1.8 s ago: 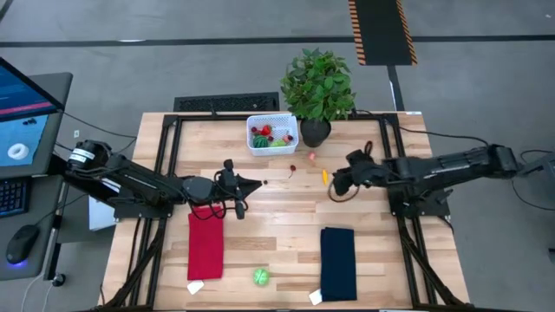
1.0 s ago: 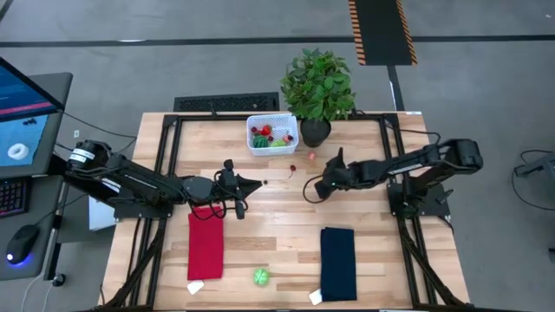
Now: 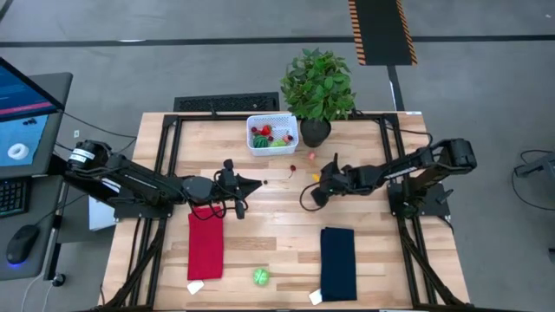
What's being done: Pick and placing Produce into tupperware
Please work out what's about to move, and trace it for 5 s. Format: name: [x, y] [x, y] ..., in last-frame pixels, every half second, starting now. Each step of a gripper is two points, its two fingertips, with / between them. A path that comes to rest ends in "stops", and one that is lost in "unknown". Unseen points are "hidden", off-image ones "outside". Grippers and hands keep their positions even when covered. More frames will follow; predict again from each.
yellow toy corn: [317, 178] [308, 186] [299, 194] [297, 209] [296, 224] [283, 217] [274, 212] [269, 209] [264, 205] stops
robot's left gripper: [262, 182]/[262, 184] [262, 181]/[262, 182] [262, 181]/[262, 182] [262, 183]/[262, 185] [264, 199]/[264, 202] [264, 202]/[263, 211] [264, 204]/[263, 213] [264, 202]/[263, 211] [264, 201]/[263, 211] [264, 203]/[263, 209] [264, 201]/[264, 203]
robot's right gripper: [321, 185]/[322, 184] [310, 188]/[311, 188] [303, 200]/[304, 199] [307, 218]/[307, 217] [300, 227]/[300, 226] [286, 229]/[286, 228] [279, 213]/[279, 212] [275, 213]/[275, 212] [271, 209]/[271, 208] stops

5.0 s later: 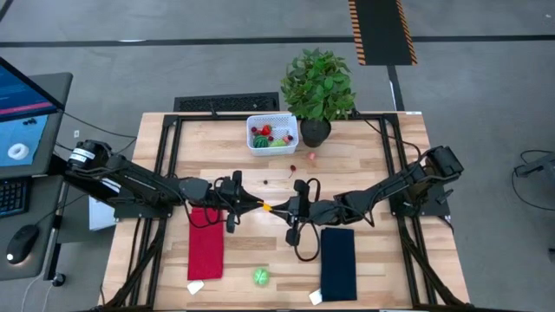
yellow toy corn: [265, 206] [266, 188] [261, 153] [252, 133] [262, 135] [272, 138] [278, 140] stops
robot's left gripper: [264, 201]/[264, 203] [264, 184]/[264, 185] [259, 150]/[259, 151] [249, 128]/[250, 128] [263, 129]/[264, 130] [263, 129]/[270, 134] [256, 142]/[261, 151] [236, 175]/[236, 186] [236, 176]/[238, 187] [237, 173]/[241, 183] [247, 169]/[252, 177]
robot's right gripper: [270, 213]/[271, 210] [279, 226]/[281, 215] [284, 237]/[286, 224] [283, 236]/[285, 223] [285, 241]/[287, 227] [285, 236]/[288, 223] [293, 229]/[296, 217] [288, 216]/[292, 205] [283, 191]/[288, 181] [281, 193]/[286, 183] [287, 209]/[291, 199]

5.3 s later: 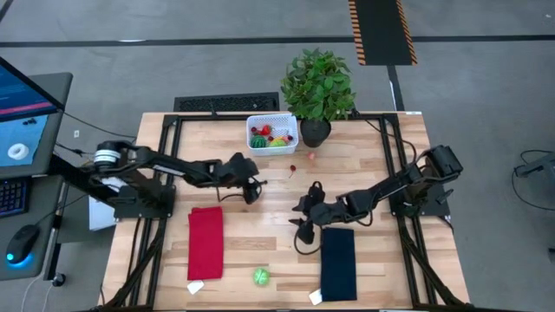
robot's left gripper: [259, 173]/[263, 182] [260, 171]/[264, 180] [261, 173]/[263, 181] [262, 174]/[264, 182] [265, 175]/[267, 183] [264, 175]/[266, 183] [264, 177]/[265, 181] [266, 175]/[267, 178] [271, 168]/[271, 170] [271, 139]/[272, 141] [260, 126]/[264, 131]

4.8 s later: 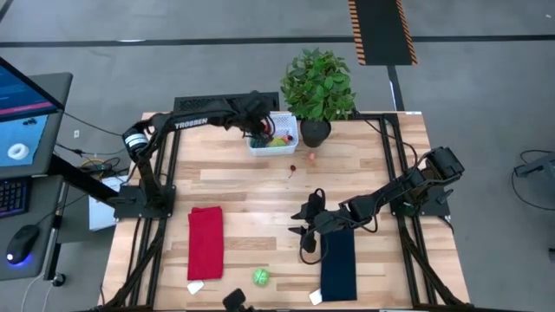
robot's left gripper: [262, 127]/[263, 129] [256, 128]/[262, 137] [267, 146]/[268, 156] [249, 175]/[247, 188] [251, 185]/[248, 198] stops
robot's right gripper: [289, 229]/[292, 218] [290, 219]/[295, 208] [293, 217]/[296, 205] [295, 206]/[296, 193] [313, 185]/[313, 172] [317, 185]/[318, 176] [316, 166]/[323, 160] [313, 160]/[320, 154] [307, 158]/[316, 151] stops

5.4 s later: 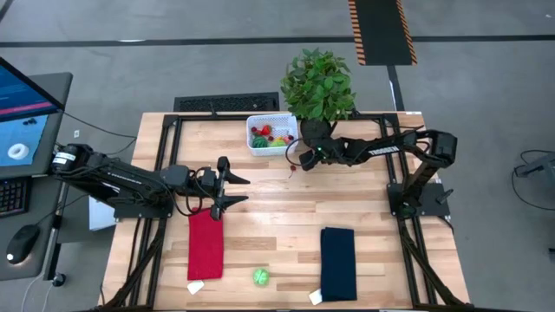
robot's right gripper: [306, 155]/[315, 151] [302, 158]/[311, 154] [304, 159]/[308, 157] [299, 174]/[303, 171] [282, 173]/[285, 169] [266, 156]/[270, 152] [266, 143]/[270, 140] [266, 138]/[270, 135] [261, 136]/[267, 131] [259, 151]/[269, 139] [275, 202]/[280, 187]

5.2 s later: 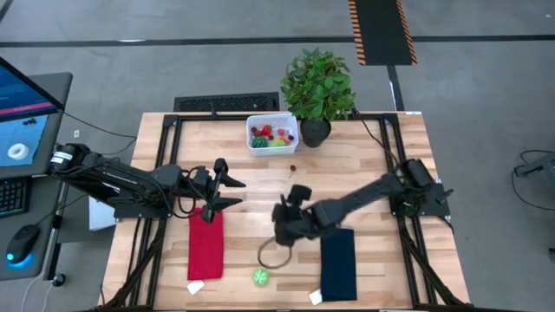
robot's left gripper: [246, 186]/[243, 199] [248, 187]/[246, 199] [248, 186]/[247, 197] [245, 207]/[242, 219] [241, 242]/[237, 254] [249, 262]/[245, 275] [250, 263]/[247, 276] stops
robot's right gripper: [278, 215]/[283, 199] [291, 249]/[295, 232] [289, 287]/[288, 266] [276, 284]/[278, 264] [286, 288]/[288, 268] [290, 288]/[293, 269] [284, 288]/[287, 269] [282, 277]/[282, 276] [277, 282]/[277, 282] [273, 286]/[273, 286] [269, 278]/[269, 278]

